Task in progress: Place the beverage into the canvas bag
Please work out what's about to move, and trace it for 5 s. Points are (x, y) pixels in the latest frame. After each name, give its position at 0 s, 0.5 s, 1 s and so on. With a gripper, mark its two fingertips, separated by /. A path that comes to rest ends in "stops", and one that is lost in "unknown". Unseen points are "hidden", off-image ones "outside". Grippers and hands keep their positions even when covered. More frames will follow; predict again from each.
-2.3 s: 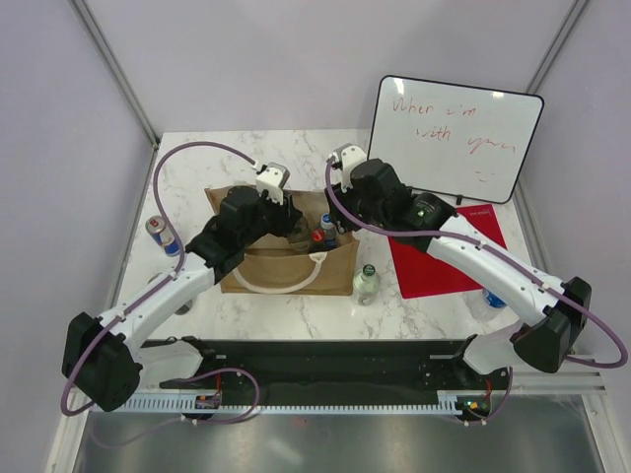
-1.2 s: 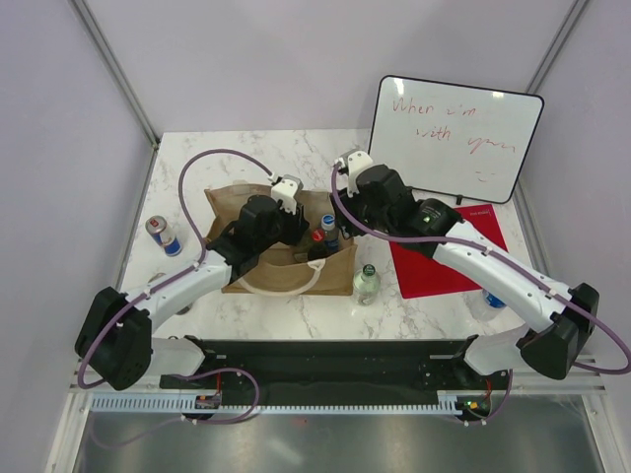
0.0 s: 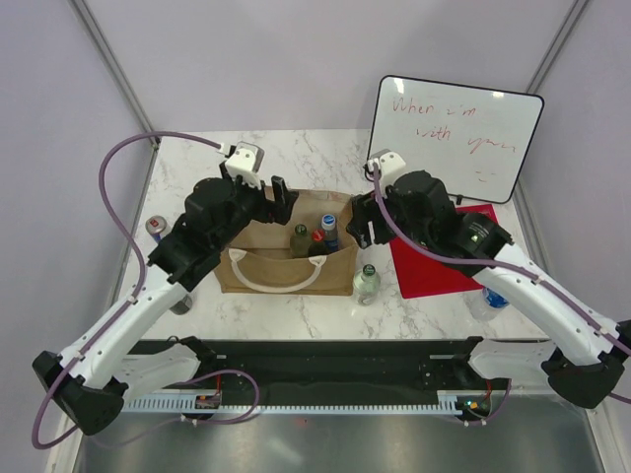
clear glass bottle with green cap: (366, 286) (366, 286) (366, 286) (366, 286) (371, 287) (384, 248) (368, 187) (326, 171) (283, 205) (288, 244) (292, 254)
robot's left gripper: (265, 182)/(296, 192) (235, 216)/(270, 223) (217, 238)/(253, 240) (226, 251)/(259, 249) (225, 253)/(257, 251) (223, 254)/(256, 251) (224, 255)/(256, 252) stops
robot's right gripper: (348, 227)/(371, 215) (365, 266)/(389, 254) (360, 276)/(380, 265) (359, 275)/(373, 267) (368, 269)/(377, 265) (378, 232)/(389, 226) (368, 152)/(381, 145) (321, 144)/(333, 136) (268, 185)/(278, 176) (278, 236)/(285, 227) (282, 245)/(289, 236)

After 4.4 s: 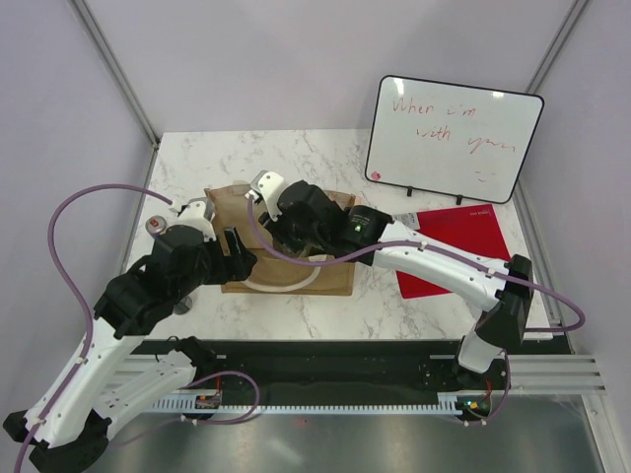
clear glass bottle with green cap: (287, 242) (291, 252) (294, 258) hidden hidden (292, 260) stops
robot's left gripper: (226, 260)/(255, 257) (224, 259)/(253, 257) (218, 254)/(248, 251) (210, 254)/(242, 251) (205, 253)/(238, 250) (202, 251)/(236, 248) (211, 246)/(244, 248) (219, 242)/(251, 250) (224, 247)/(255, 259) (223, 253)/(253, 268) (221, 254)/(251, 269)
robot's right gripper: (276, 234)/(283, 224) (281, 244)/(289, 235) (287, 249)/(295, 241) (289, 254)/(296, 246) (284, 254)/(296, 241) (272, 226)/(286, 213) (350, 180)/(372, 179) (469, 206)/(490, 222) (512, 234)/(527, 257) (517, 248)/(534, 274) (513, 259)/(532, 284)

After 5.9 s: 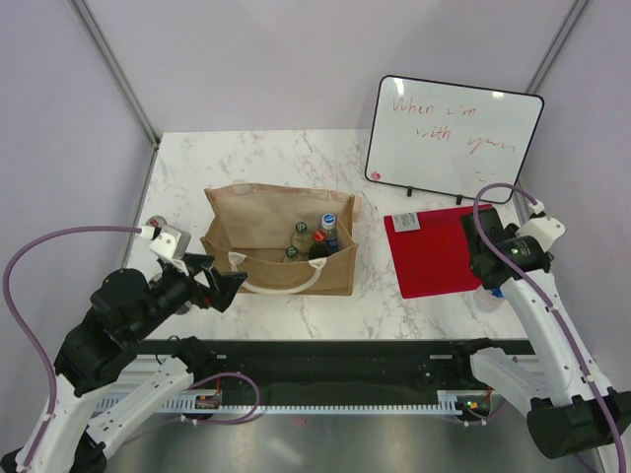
plastic bottle with blue label: (497, 288) (458, 265) (413, 244) (389, 243) (383, 251) (381, 254) (394, 248) (379, 201) (314, 174) (262, 216) (260, 223)
robot's left gripper: (215, 257)/(246, 271) (205, 256)/(236, 271) (202, 258)/(233, 270) (204, 255)/(236, 263) (203, 252)/(236, 260) (204, 250)/(237, 257) (201, 246)/(235, 250) (196, 245)/(230, 245) (197, 244)/(224, 244) (199, 248)/(225, 248) (194, 250)/(220, 249)
robot's right gripper: (507, 263)/(525, 279) (483, 240)/(506, 249) (406, 220)/(426, 218) (383, 238)/(401, 233) (373, 235)/(395, 229) (370, 244)/(394, 236) (378, 246)/(399, 238) (384, 153)/(410, 146) (287, 154)/(309, 140) (235, 205)/(252, 186) (232, 200)/(248, 181)

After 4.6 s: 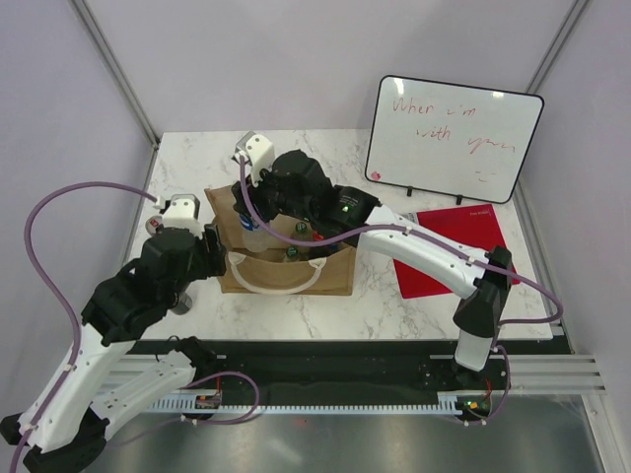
plastic bottle with blue label: (253, 223) (261, 223) (268, 236) (269, 239) (268, 241) stops
robot's left gripper: (198, 248)/(224, 248) (191, 250)/(218, 249) (185, 251)/(214, 250) (183, 251)/(217, 250) (185, 252)/(222, 249) (185, 240)/(223, 235) (155, 222)/(189, 204) (142, 222)/(169, 200) (148, 234)/(171, 214) (152, 239)/(172, 221) (154, 237)/(169, 224)
robot's right gripper: (236, 204)/(253, 186) (234, 202)/(250, 184) (251, 225)/(265, 209) (250, 229)/(264, 213) (243, 218)/(262, 199) (251, 189)/(276, 166) (313, 221)/(339, 197) (341, 240)/(366, 220) (343, 248)/(367, 227) (333, 254)/(356, 231) (331, 256)/(354, 233)

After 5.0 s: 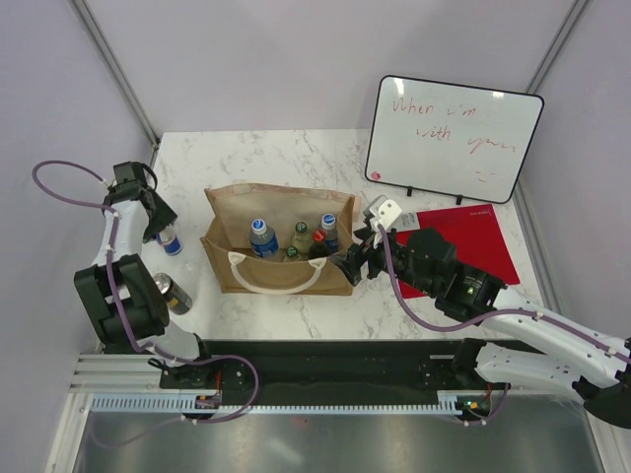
blue and silver can: (165, 236) (169, 193) (201, 168) (237, 196) (259, 240) (257, 252) hidden hidden hidden hidden hidden
robot's left gripper: (154, 237)/(169, 224) (160, 186)/(179, 176) (182, 165)/(206, 159) (222, 196)/(245, 198) (243, 230)/(265, 235) (241, 248)/(262, 253) (251, 254)/(272, 258) (255, 265)/(275, 269) (256, 269)/(276, 273) (253, 269)/(274, 272) (248, 262)/(275, 265)
robot's right gripper: (331, 256)/(354, 233) (334, 254)/(357, 232) (345, 246)/(370, 227) (360, 233)/(389, 218) (355, 235)/(384, 220) (353, 234)/(382, 220) (351, 236)/(379, 221) (353, 235)/(382, 220) stops

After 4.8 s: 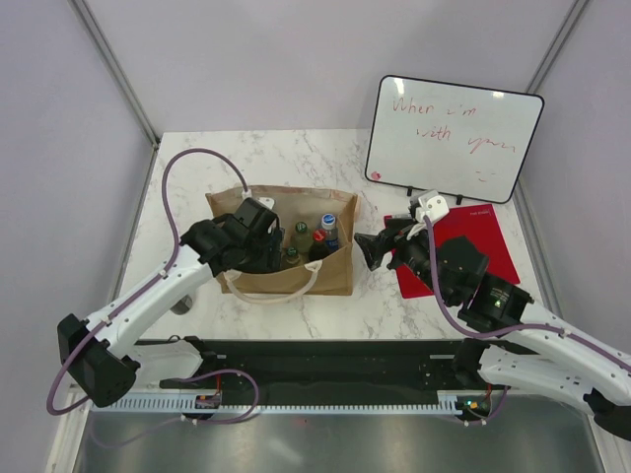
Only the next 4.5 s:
black and yellow can: (170, 294) (170, 294) (170, 294) (170, 294) (170, 294) (169, 294) (166, 294) (155, 278) (168, 238) (223, 199)
robot's left gripper: (249, 265)/(275, 268) (232, 229)/(263, 229) (143, 224)/(178, 205) (142, 267)/(171, 240) (147, 290)/(168, 259) (156, 306)/(172, 275) (158, 303)/(168, 281) (143, 297)/(156, 276) (119, 216)/(140, 198) (199, 177)/(226, 172)
robot's right gripper: (356, 234)/(385, 220) (360, 233)/(388, 219) (361, 235)/(390, 220) (368, 235)/(396, 221) (371, 239)/(399, 224) (370, 239)/(398, 224) (372, 241)/(400, 227) (369, 243)/(397, 228) (364, 244)/(392, 229) (363, 246)/(390, 230)

